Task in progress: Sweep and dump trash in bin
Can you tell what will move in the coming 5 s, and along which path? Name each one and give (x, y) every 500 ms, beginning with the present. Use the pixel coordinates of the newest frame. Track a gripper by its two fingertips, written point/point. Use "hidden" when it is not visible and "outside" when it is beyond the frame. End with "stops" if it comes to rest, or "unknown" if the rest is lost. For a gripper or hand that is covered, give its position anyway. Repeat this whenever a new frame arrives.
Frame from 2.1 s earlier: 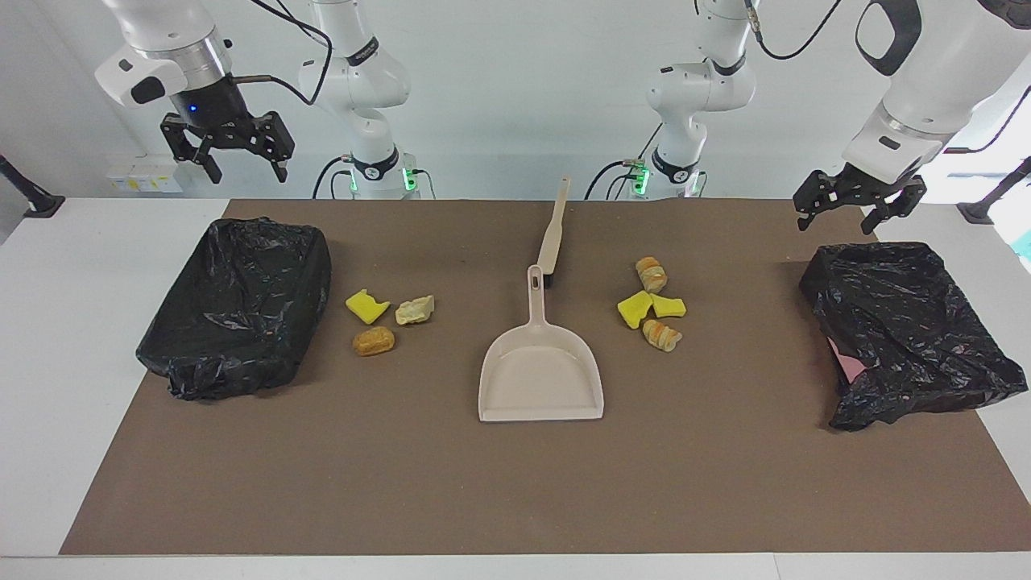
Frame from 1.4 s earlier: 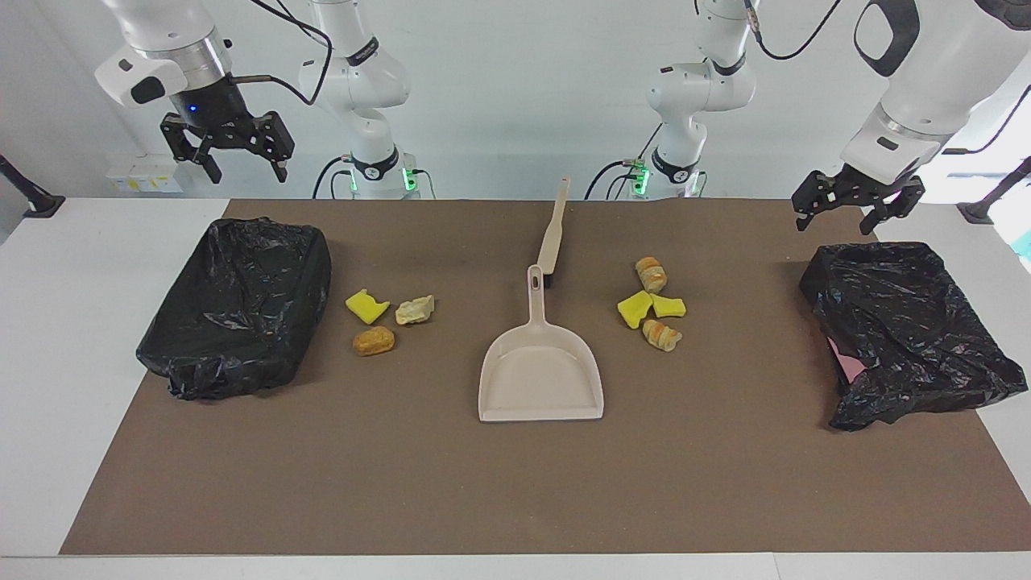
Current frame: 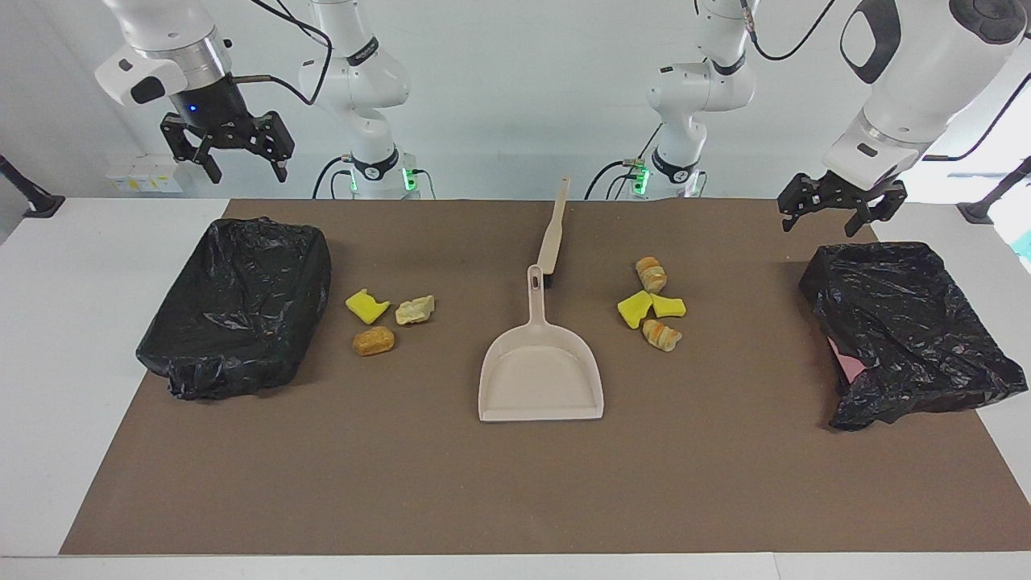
beige hand brush: (553, 237) (553, 237) (553, 237) (553, 237) (553, 237) (553, 237) (554, 238) (574, 252) (627, 265) (680, 282) (695, 288)
robot's left gripper: (789, 227)/(848, 231) (755, 226)/(810, 233) (682, 235)/(730, 248) (605, 218)/(645, 236) (554, 208)/(588, 224) (547, 207)/(580, 220) (556, 214)/(571, 219) (582, 224)/(592, 226) (623, 234)/(635, 235) (672, 249)/(684, 249) (682, 257)/(693, 256)
robot's right gripper: (220, 179)/(281, 178) (220, 177)/(280, 176) (246, 184)/(306, 185) (312, 225)/(371, 225) (365, 254)/(421, 252) (419, 272)/(471, 270) (451, 273)/(500, 269) (479, 277)/(526, 273) (512, 287)/(556, 284) (514, 291)/(555, 289) (524, 296)/(542, 295)

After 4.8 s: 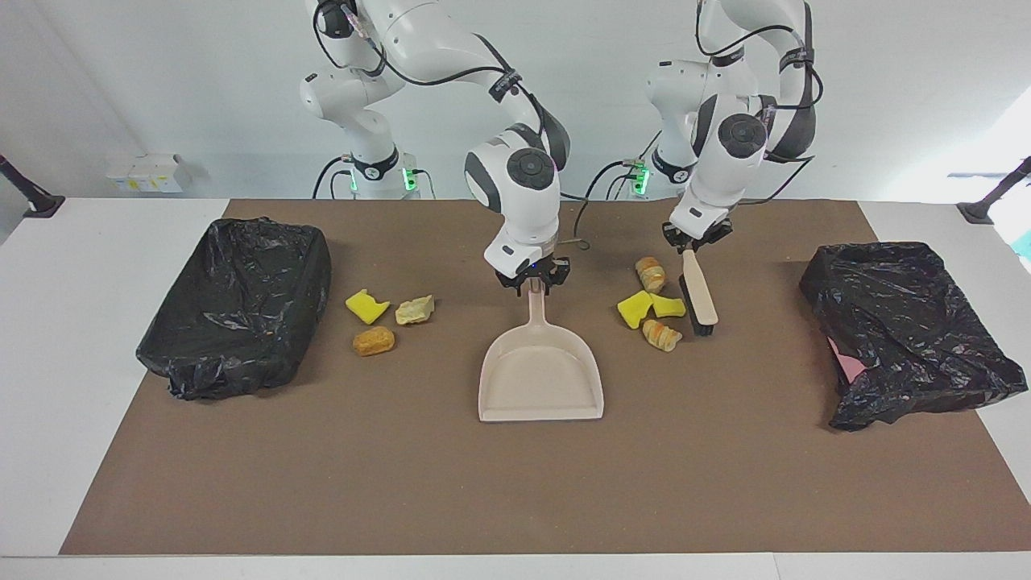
beige dustpan: (540, 362) (538, 369) (529, 376) (542, 370) (540, 349) (535, 334) (533, 325) stops
beige hand brush: (696, 285) (694, 291) (691, 290) (689, 290) (688, 290) (684, 288) (679, 285) (666, 284) (634, 283) (587, 281) (599, 269)
yellow sponge wedge: (633, 308) (633, 308) (633, 308) (633, 308) (633, 308) (633, 308) (631, 308) (621, 307) (589, 302) (543, 295) (543, 295)
yellow sponge chunk: (669, 306) (670, 311) (670, 311) (670, 311) (669, 311) (667, 309) (663, 308) (649, 306) (613, 305) (562, 308) (562, 308)
striped croissant piece: (660, 335) (660, 335) (660, 335) (660, 335) (660, 335) (660, 335) (660, 335) (656, 335) (635, 339) (603, 344) (603, 343)
robot's left gripper: (681, 252)/(693, 251) (680, 263)/(691, 262) (673, 262)/(684, 261) (671, 262)/(682, 261) (670, 262)/(680, 260) (666, 261)/(676, 259) (659, 259)/(669, 257) (653, 257)/(664, 254) (614, 259)/(624, 258) (565, 257)/(575, 257) (572, 246)/(581, 243)
robot's right gripper: (519, 294)/(546, 292) (521, 300)/(536, 299) (505, 303)/(520, 301) (475, 312)/(488, 303) (465, 320)/(471, 307) (462, 325)/(464, 312) stops

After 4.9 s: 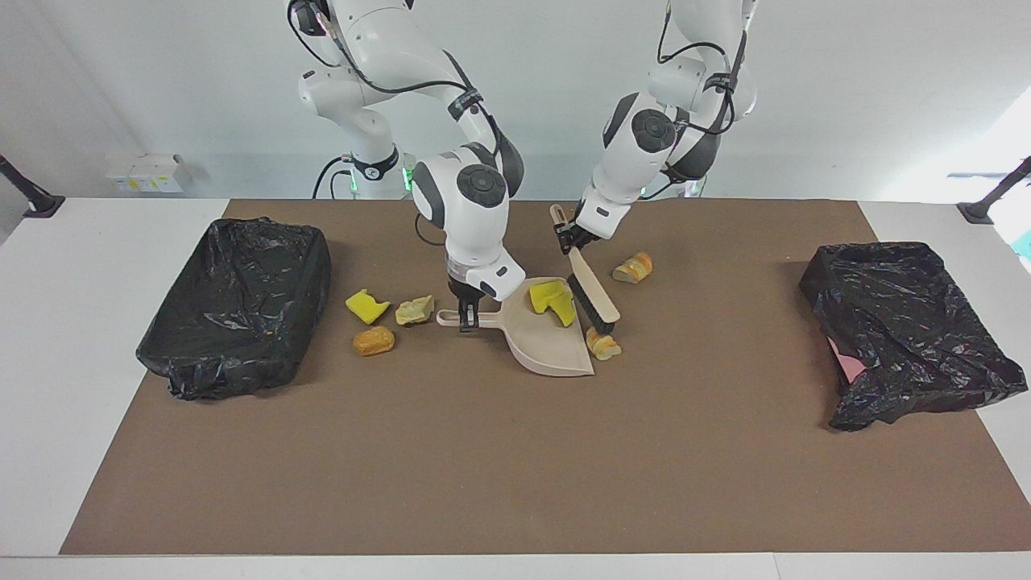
beige dustpan: (536, 325) (536, 325) (536, 325) (536, 325) (536, 325) (536, 325) (536, 325) (532, 329) (456, 327) (361, 305) (275, 273)
beige hand brush: (590, 279) (623, 244) (638, 232) (632, 263) (586, 282) (594, 295) (609, 302) (623, 288) (596, 264) (577, 250) (574, 249)
tan bread piece: (633, 267) (633, 267) (633, 267) (622, 281) (570, 317) (557, 325) (551, 329) (547, 332) (473, 329) (379, 308) (293, 276)
yellow sponge wedge: (543, 295) (543, 295) (543, 295) (543, 295) (534, 322) (526, 328) (520, 330) (515, 334) (437, 328) (340, 305) (253, 271)
yellow sponge chunk: (562, 308) (562, 308) (562, 308) (562, 308) (546, 298) (539, 297) (535, 298) (531, 301) (466, 297) (380, 275) (299, 244)
striped croissant piece: (603, 343) (603, 342) (603, 342) (603, 342) (600, 343) (585, 347) (572, 350) (567, 354) (488, 355) (387, 336) (296, 303)
robot's left gripper: (565, 253)/(575, 250) (595, 221)/(604, 216) (612, 207)/(620, 202) (602, 246)/(610, 242) (566, 261)/(576, 260) (547, 258)/(557, 259) (600, 277)/(610, 277) (607, 260)/(618, 259) (577, 231)/(587, 230) (559, 228)/(575, 226) (566, 251)/(603, 242)
robot's right gripper: (465, 330)/(464, 318) (465, 330)/(464, 318) (465, 330)/(464, 318) (465, 330)/(464, 318) (465, 331)/(464, 318) (465, 331)/(464, 318) (465, 331)/(464, 318) (463, 332)/(462, 319) (377, 331)/(380, 317) (262, 283)/(270, 270) (162, 250)/(172, 237)

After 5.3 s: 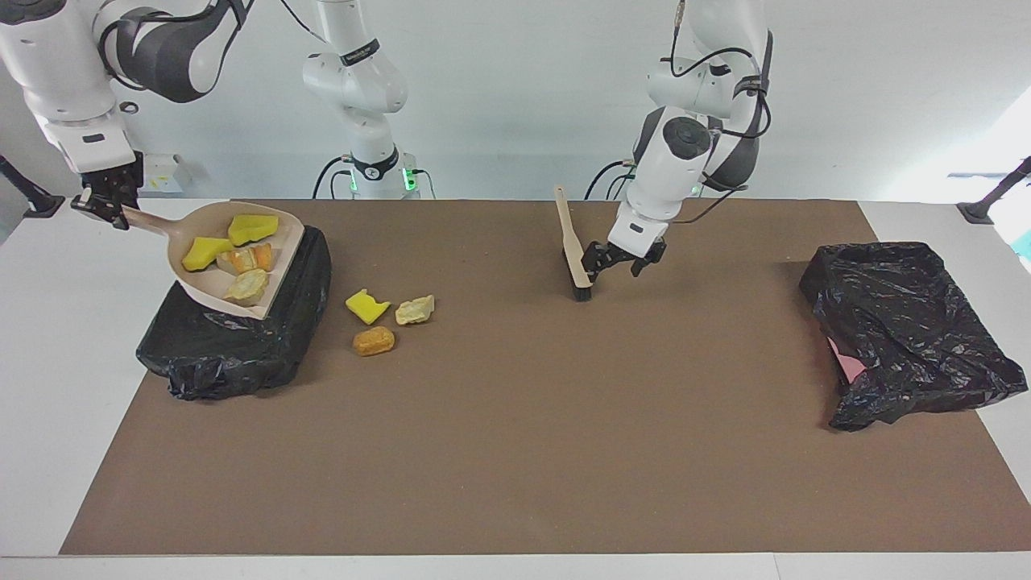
beige dustpan: (229, 256) (202, 257) (185, 250) (174, 237) (161, 222) (159, 212) (221, 243) (309, 288) (391, 343) (468, 371) (545, 377)
tan bread piece: (245, 259) (236, 266) (256, 277) (254, 279) (250, 282) (238, 288) (238, 288) hidden (238, 288) stops
yellow sponge wedge: (205, 251) (197, 251) (228, 263) (227, 264) (222, 270) (205, 277) hidden (205, 277) stops
yellow sponge chunk: (253, 227) (242, 234) (236, 235) (252, 245) (248, 250) (247, 251) (247, 251) hidden (247, 251) stops
striped croissant piece: (247, 287) (235, 295) (243, 329) stops
robot's left gripper: (593, 280)/(632, 275) (668, 286)/(714, 288) (743, 256)/(795, 261) (769, 217)/(825, 221) (778, 214)/(834, 217) (777, 214)/(832, 217) (776, 214)/(832, 217) (776, 214)/(832, 217) (775, 211)/(830, 215) (775, 210)/(829, 213) (768, 211)/(822, 214)
robot's right gripper: (122, 227)/(132, 214) (104, 209)/(115, 198) (95, 191)/(107, 180) (89, 177)/(100, 165) (67, 152)/(78, 140) (54, 139)/(65, 127) (118, 175)/(131, 165) (231, 215)/(247, 207) (328, 258)/(345, 253) (444, 293)/(462, 291) (534, 291)/(551, 290)

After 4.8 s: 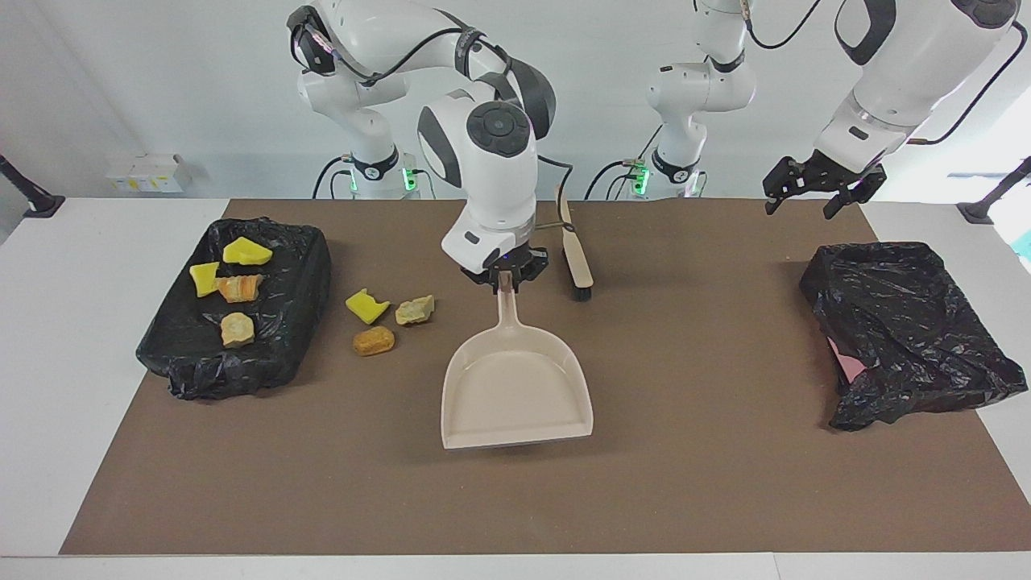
beige dustpan: (515, 379) (581, 375) (590, 370) (591, 369) (591, 369) (591, 369) (591, 369) (590, 367) (591, 366) (598, 370) (619, 375)
robot's left gripper: (773, 210)/(827, 213) (763, 213)/(816, 217) (751, 220)/(805, 225) (743, 227)/(796, 233) (712, 251)/(765, 257) (622, 292)/(671, 295) (572, 316)/(616, 316) (568, 307)/(611, 307) (575, 310)/(603, 309) (581, 312)/(595, 312) (589, 318)/(605, 318)
robot's right gripper: (499, 291)/(516, 290) (565, 298)/(581, 298) (574, 296)/(590, 295) (547, 298)/(586, 298) (523, 209)/(570, 208) (521, 164)/(562, 159) (522, 182)/(562, 176) (539, 194)/(577, 187) (542, 202)/(579, 194) stops

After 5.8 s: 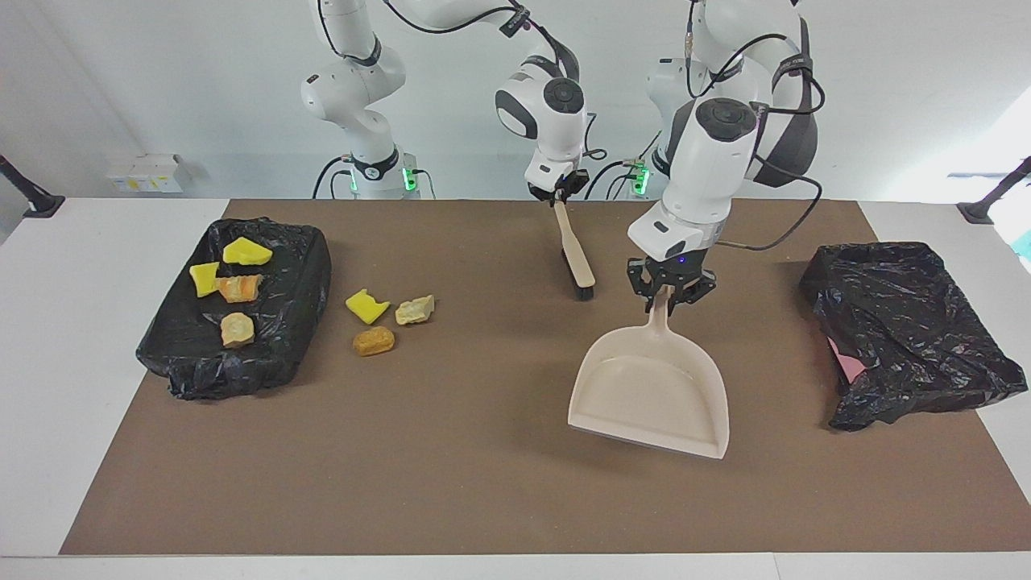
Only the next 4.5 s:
beige dustpan: (651, 383) (660, 364) (665, 343) (645, 317) (595, 304) (562, 303) stops
beige hand brush: (574, 248) (536, 232) (489, 223) (403, 250) (355, 277) (349, 282) (356, 286) (416, 289) (477, 278) (520, 266)
notched yellow sponge piece: (367, 306) (367, 306) (367, 306) (367, 306) (367, 306) (367, 306) (379, 306) (433, 306) (496, 297) (544, 290)
pale cream food scrap: (416, 309) (416, 309) (416, 309) (416, 309) (416, 309) (416, 309) (423, 309) (459, 309) (516, 311) (551, 321)
orange-brown nugget: (374, 340) (374, 340) (374, 340) (374, 340) (374, 340) (374, 340) (386, 339) (441, 336) (501, 335) (532, 335)
robot's left gripper: (651, 310)/(668, 313) (689, 291)/(706, 298) (717, 284)/(731, 294) (716, 278)/(725, 291) (650, 279)/(653, 292) (616, 277)/(621, 288) stops
robot's right gripper: (552, 205)/(563, 203) (547, 193)/(558, 191) (481, 166)/(493, 166) (398, 198)/(411, 200) (363, 217)/(375, 219) (354, 226)/(366, 229) (354, 232)/(366, 234) (412, 234)/(423, 235) (467, 230)/(479, 229) (519, 214)/(530, 213)

